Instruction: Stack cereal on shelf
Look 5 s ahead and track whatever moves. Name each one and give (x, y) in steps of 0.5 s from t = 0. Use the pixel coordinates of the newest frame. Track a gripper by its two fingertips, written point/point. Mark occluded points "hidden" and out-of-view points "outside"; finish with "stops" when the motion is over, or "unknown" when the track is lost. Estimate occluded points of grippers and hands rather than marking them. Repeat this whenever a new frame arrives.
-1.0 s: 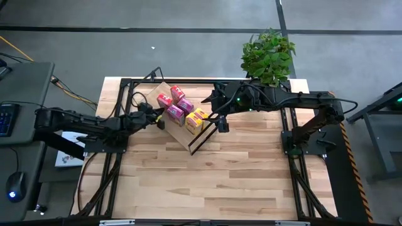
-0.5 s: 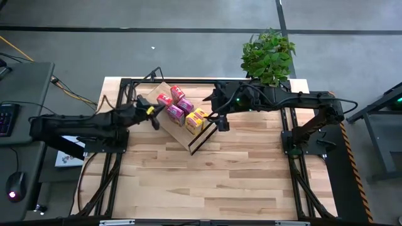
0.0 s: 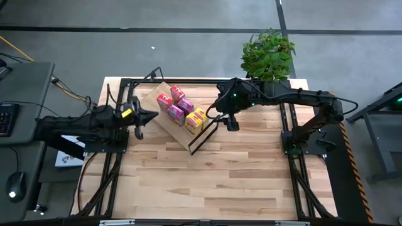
robot's left gripper: (159, 113)/(159, 113) (156, 131)/(156, 131) (156, 133)/(156, 133) (157, 132)/(157, 132) (157, 132)/(157, 132) (157, 132)/(157, 132) (159, 129)/(159, 129) (159, 125)/(159, 125) stops
robot's right gripper: (214, 122)/(212, 109) (224, 117)/(224, 116) (240, 120)/(240, 120) (243, 124)/(243, 124) (244, 127)/(244, 127) (252, 125)/(252, 125) stops

